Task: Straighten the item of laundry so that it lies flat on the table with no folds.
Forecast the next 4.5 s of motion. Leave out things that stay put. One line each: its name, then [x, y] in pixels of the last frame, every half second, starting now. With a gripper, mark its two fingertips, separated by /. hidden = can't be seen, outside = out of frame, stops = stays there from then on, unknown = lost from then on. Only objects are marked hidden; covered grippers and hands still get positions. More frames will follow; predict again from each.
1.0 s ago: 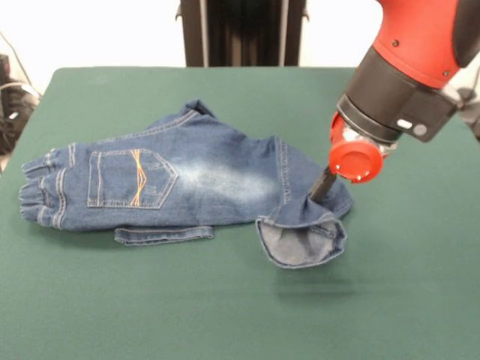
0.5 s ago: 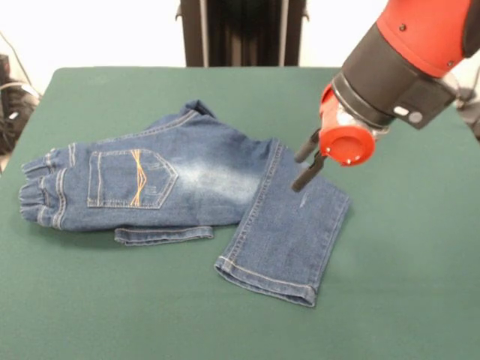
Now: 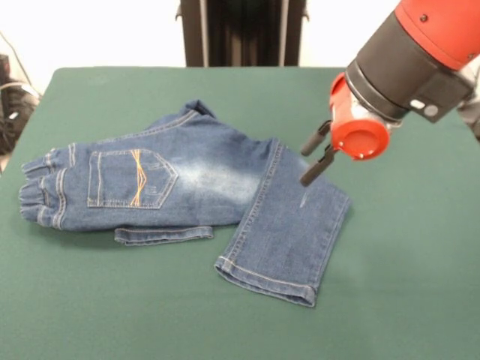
gripper: [300, 173]/[301, 152] [320, 195]/[318, 175] [294, 217]/[293, 200] [215, 213]/[212, 193] [200, 204]/[187, 185] [233, 184]/[214, 166] [238, 159]/[214, 144] [230, 157]/[203, 146] [248, 173]/[220, 161] [276, 173]/[248, 162]

